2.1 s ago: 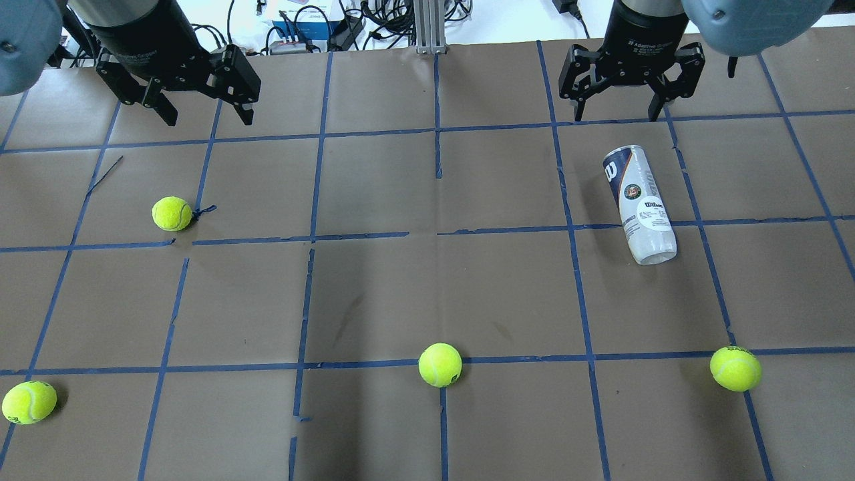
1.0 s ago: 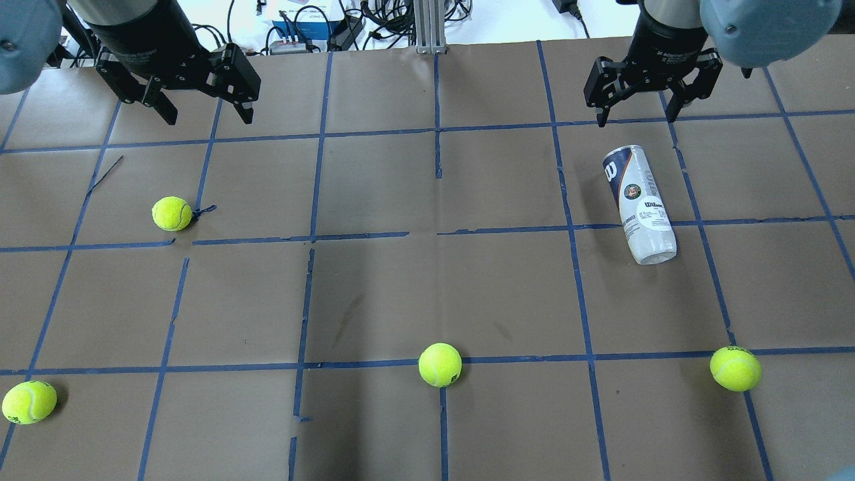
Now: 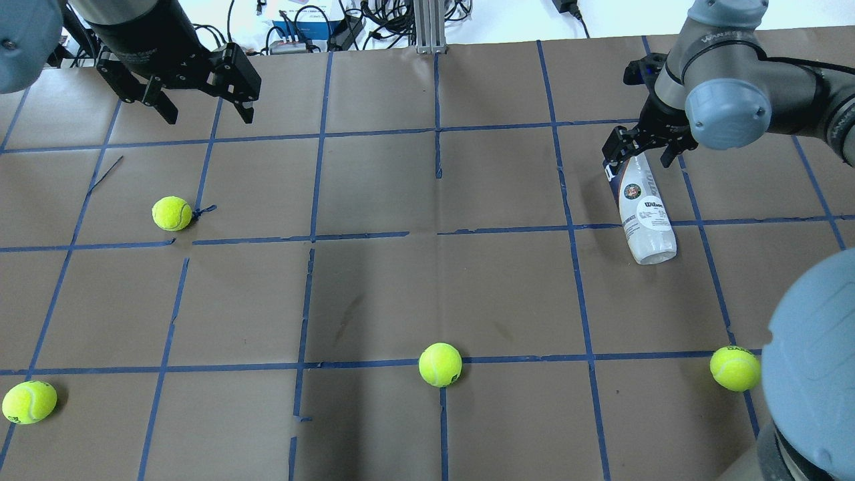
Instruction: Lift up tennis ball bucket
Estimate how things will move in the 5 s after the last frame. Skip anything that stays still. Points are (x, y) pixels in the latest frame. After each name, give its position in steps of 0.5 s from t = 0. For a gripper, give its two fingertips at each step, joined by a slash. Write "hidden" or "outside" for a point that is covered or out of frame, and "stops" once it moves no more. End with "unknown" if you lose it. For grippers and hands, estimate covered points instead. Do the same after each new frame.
white and blue tennis ball can: (640, 204) (640, 204) (637, 203) (591, 168) (545, 132) (501, 123) (460, 128) (444, 136) (437, 141) (430, 147) (430, 147)
robot's left gripper: (177, 120)/(247, 119) (178, 120)/(248, 119) (176, 120)/(246, 119) (170, 119)/(240, 117) (169, 118)/(239, 116) (169, 118)/(239, 116) (172, 119)/(242, 117) (175, 130)/(242, 127) (229, 136)/(280, 125) (304, 130)/(339, 111) (353, 144)/(377, 118)
robot's right gripper: (614, 176)/(660, 169) (613, 192)/(657, 183) (620, 194)/(651, 187) (614, 170)/(644, 163) (527, 131)/(551, 110) (459, 128)/(467, 98) (440, 141)/(440, 110) (430, 155)/(430, 121) (427, 156)/(428, 113) (437, 119)/(451, 73) (540, 71)/(581, 36)

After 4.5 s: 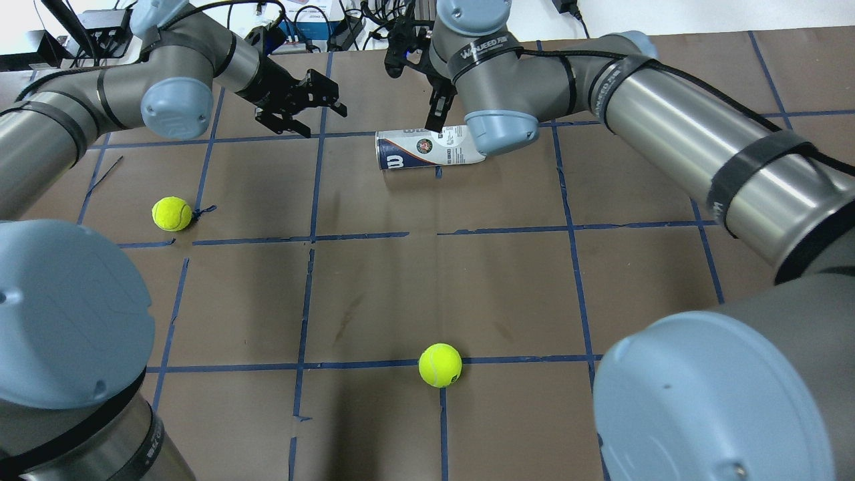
white and blue tennis ball can: (430, 147) (430, 147) (430, 147) (427, 138) (424, 129) (405, 106) (384, 98) (366, 109) (352, 125) (345, 133) (343, 132)
robot's left gripper: (301, 130)/(336, 111) (352, 143)/(376, 117) (380, 151)/(401, 127) (404, 150)/(420, 133) (410, 120)/(411, 119) (394, 88)/(396, 86) (393, 73)/(396, 72) (377, 99)/(380, 99) (361, 120)/(364, 121) (355, 120)/(372, 124) (328, 78)/(380, 87)
robot's right gripper: (435, 122)/(447, 76) (534, 72)/(573, 36) (578, 81)/(637, 67) (583, 83)/(647, 77) (581, 90)/(645, 85) (578, 102)/(641, 100) stops

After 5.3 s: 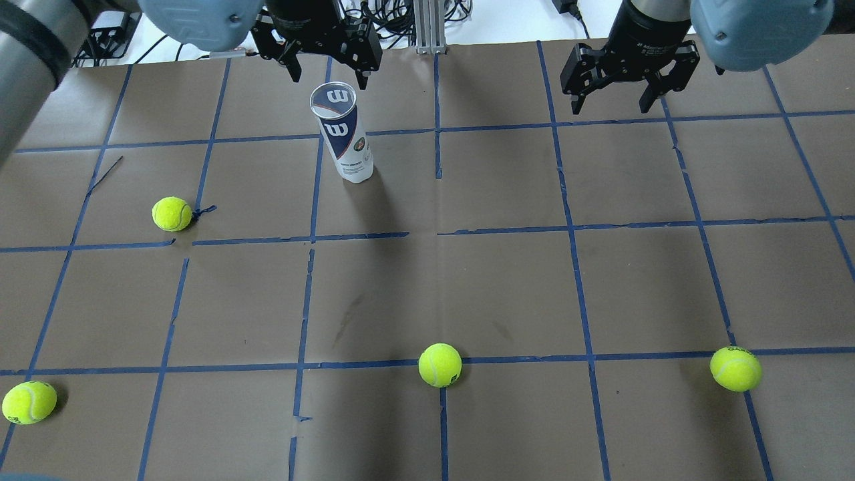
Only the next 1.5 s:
robot's left gripper: (303, 75)/(363, 82) (260, 131)/(324, 135) (230, 145)/(297, 147) (225, 144)/(292, 146)

